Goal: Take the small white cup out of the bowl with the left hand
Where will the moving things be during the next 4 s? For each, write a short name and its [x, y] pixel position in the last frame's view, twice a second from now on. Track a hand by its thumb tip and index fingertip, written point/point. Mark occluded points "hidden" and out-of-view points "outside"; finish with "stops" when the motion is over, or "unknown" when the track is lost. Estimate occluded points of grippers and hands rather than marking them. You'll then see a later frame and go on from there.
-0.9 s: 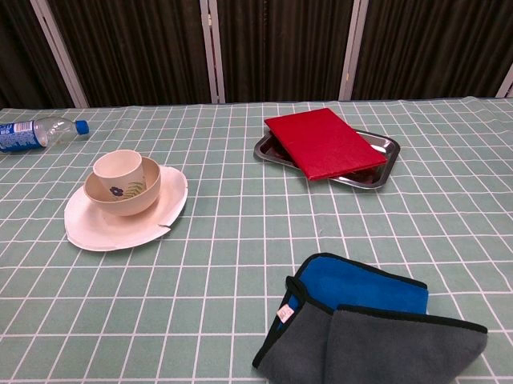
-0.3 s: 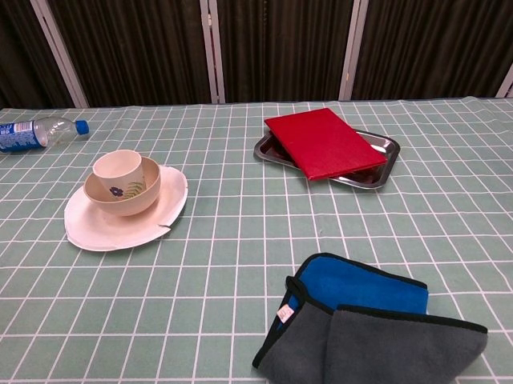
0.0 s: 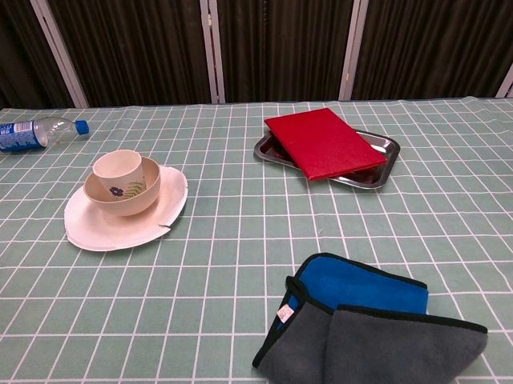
small white cup with floral print: [122, 177] [122, 177] [122, 177] [118, 158] [61, 100] [2, 154] [6, 177] [11, 174] [11, 175]
left robot hand: outside [46, 173]/[57, 142] [95, 186]/[100, 165] [109, 183]/[108, 177] [52, 130]/[50, 122] outside outside [0, 179]/[2, 158] outside

